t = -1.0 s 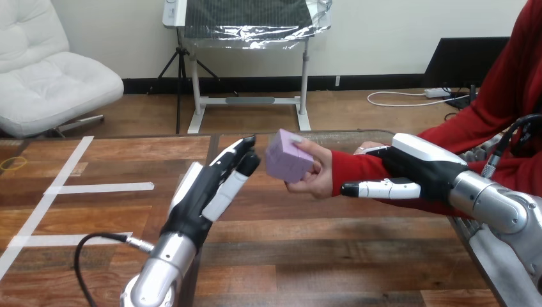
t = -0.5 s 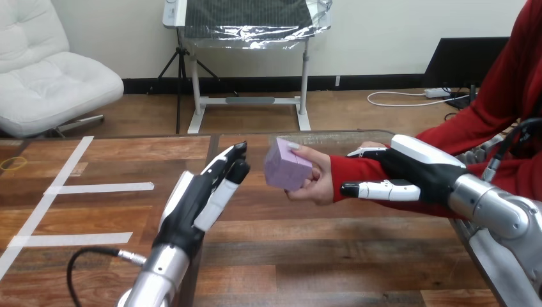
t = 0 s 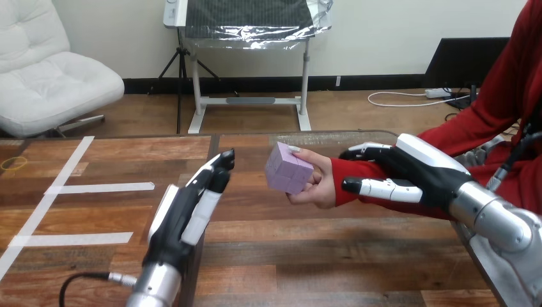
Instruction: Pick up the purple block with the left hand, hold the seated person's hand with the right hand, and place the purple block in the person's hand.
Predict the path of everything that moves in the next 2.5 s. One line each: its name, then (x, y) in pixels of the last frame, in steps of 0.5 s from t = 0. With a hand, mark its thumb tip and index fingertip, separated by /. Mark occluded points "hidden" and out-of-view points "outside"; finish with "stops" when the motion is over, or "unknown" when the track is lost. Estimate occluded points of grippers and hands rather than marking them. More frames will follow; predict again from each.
purple block: (289, 168) (301, 181) (313, 191) (326, 194) (334, 197) (333, 199)
left robot hand: (222, 172)/(231, 151) (209, 190)/(226, 167) (196, 206)/(221, 180) (178, 214)/(211, 179) (162, 212)/(204, 164) (152, 201)/(202, 142)
right robot hand: (344, 184)/(340, 155) (347, 159)/(342, 121) (353, 140)/(342, 92) (372, 150)/(338, 81) (375, 171)/(323, 90) (364, 194)/(305, 112)
human hand on the left: (290, 149)/(288, 194) (300, 161)/(297, 203) (313, 172)/(307, 211) (335, 182)/(321, 213) (349, 189)/(329, 216) (349, 192)/(329, 217)

